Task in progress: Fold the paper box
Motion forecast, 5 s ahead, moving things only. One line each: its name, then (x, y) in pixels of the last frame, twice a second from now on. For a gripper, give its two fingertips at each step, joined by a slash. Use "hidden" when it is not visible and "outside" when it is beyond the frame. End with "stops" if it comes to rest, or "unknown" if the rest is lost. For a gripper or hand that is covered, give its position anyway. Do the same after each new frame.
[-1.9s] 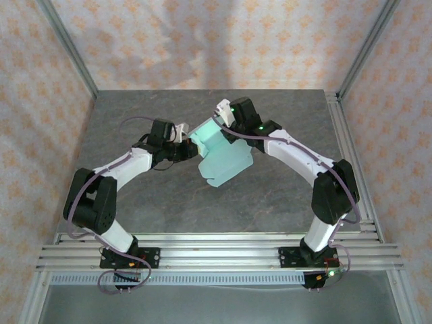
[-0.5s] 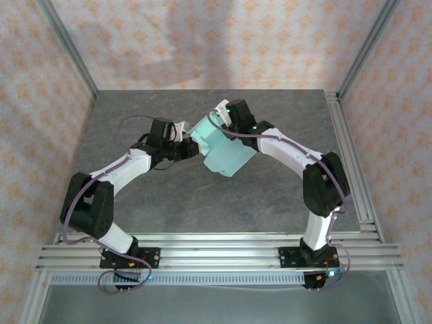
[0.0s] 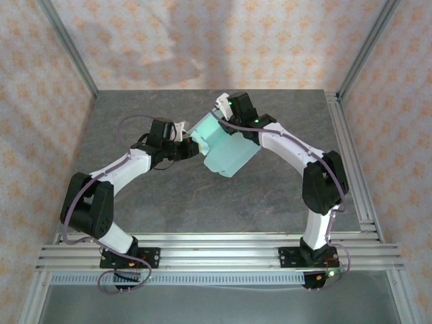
robot's right gripper: (224, 121)/(231, 115) (224, 120)/(226, 118) (222, 125)/(227, 120) (223, 129)/(228, 124) (222, 127)/(229, 121) (234, 116)/(243, 111) (231, 122)/(239, 116) (227, 127)/(233, 121) (225, 130)/(230, 125) (223, 123)/(226, 120) (223, 120)/(223, 120)

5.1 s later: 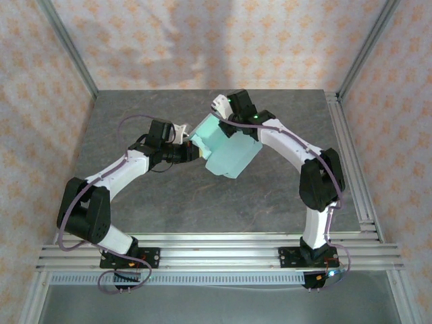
mint green paper box: (227, 144) (226, 142) (221, 141) (216, 145) (220, 160) (220, 163) (219, 162) (218, 159) (217, 157) stops
robot's left gripper: (201, 154)/(201, 154) (201, 154)/(201, 154) (201, 154)/(201, 154) (199, 159)/(199, 159) (192, 175)/(193, 175) (190, 175)/(192, 174) (191, 173)/(192, 173) (191, 174)/(193, 173) (192, 173)/(193, 173) (191, 174)/(193, 173) (182, 165)/(195, 163)
robot's right gripper: (223, 121)/(223, 121) (222, 123)/(225, 121) (222, 125)/(225, 122) (222, 126)/(229, 122) (220, 128)/(230, 121) (224, 133)/(233, 127) (220, 141)/(227, 134) (216, 141)/(222, 135) (211, 144)/(214, 140) (213, 140)/(213, 140) (219, 138)/(219, 138)

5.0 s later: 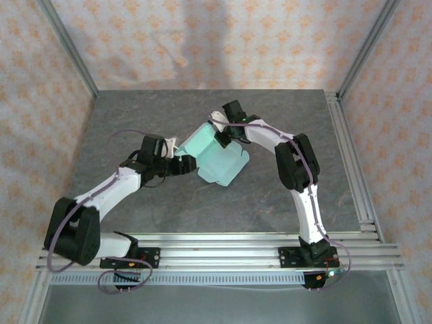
mint green paper box: (213, 155) (226, 164) (233, 170) (233, 172) (231, 171) (230, 171) (229, 169) (229, 167) stops
robot's left gripper: (184, 166)/(196, 164) (170, 152)/(187, 147) (192, 159)/(205, 155) (200, 167)/(212, 165) (201, 167)/(212, 165) (202, 167)/(212, 165) (200, 162)/(211, 161) (205, 165)/(214, 163) (208, 166)/(215, 164) stops
robot's right gripper: (217, 138)/(217, 138) (236, 146)/(236, 146) (248, 158)/(248, 158) (243, 162)/(246, 160) (239, 161)/(244, 157) (240, 161)/(241, 160) (241, 160)/(241, 159) (236, 155)/(237, 155) (238, 155)/(239, 154) (233, 155)/(238, 151) (236, 155)/(237, 154)

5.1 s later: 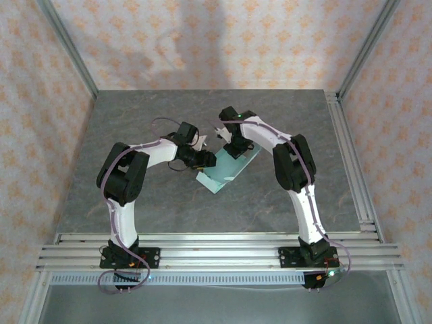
mint green paper box: (227, 165) (225, 164) (225, 160) (222, 160) (224, 159) (227, 158) (229, 148) (227, 146) (226, 143) (224, 141) (223, 141)
robot's left gripper: (208, 166)/(216, 165) (204, 164)/(214, 163) (187, 153)/(203, 151) (189, 158)/(204, 154) (203, 159)/(214, 156) (206, 171)/(218, 168) (216, 171)/(228, 168) (195, 155)/(210, 155) (199, 149)/(207, 151) (198, 156)/(203, 156) (199, 157)/(205, 155)
robot's right gripper: (237, 155)/(237, 154) (236, 153)/(237, 153) (230, 148)/(231, 147) (224, 135)/(236, 125) (271, 145)/(284, 148) (240, 149)/(250, 154) (231, 132)/(240, 137) (256, 138)/(268, 143) (267, 152)/(280, 157) (269, 150)/(282, 154) (257, 146)/(268, 151)

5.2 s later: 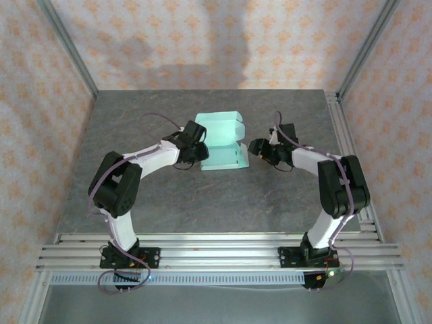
mint green paper box: (222, 141) (221, 141) (217, 139) (215, 137) (216, 136) (216, 136) (215, 136) (214, 136) (218, 138) stops
robot's right gripper: (250, 149)/(260, 155) (240, 148)/(249, 155) (237, 144)/(245, 151) (233, 144)/(242, 149) (240, 140)/(250, 145) (237, 139)/(249, 145) (231, 142)/(239, 144) (232, 143)/(237, 144) (235, 149)/(239, 149) (236, 150)/(237, 150) (236, 153)/(239, 152)

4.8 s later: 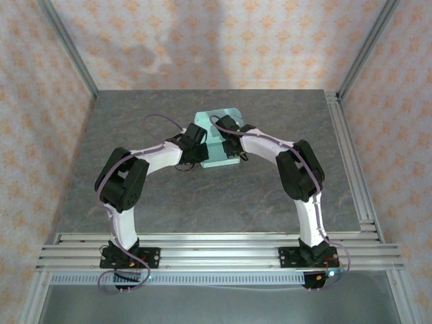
mint green paper box: (219, 138) (219, 138) (219, 138) (221, 138) (223, 138) (225, 139) (223, 139) (224, 139) (224, 141) (226, 135) (229, 128)
robot's left gripper: (202, 156)/(202, 156) (202, 156)/(202, 155) (202, 155)/(202, 155) (204, 156)/(204, 156) (205, 156)/(205, 156) (206, 155)/(206, 155) (206, 156)/(206, 156) (204, 155)/(207, 155) (204, 155)/(208, 154) (205, 155)/(205, 155) (210, 152)/(210, 152)
robot's right gripper: (236, 150)/(238, 150) (237, 152)/(237, 152) (237, 152)/(239, 151) (240, 151)/(240, 151) (241, 151)/(242, 150) (240, 153)/(247, 150) (237, 150)/(253, 146) (235, 147)/(251, 145) (234, 145)/(249, 144) (244, 146)/(258, 147) (269, 136)/(279, 144)

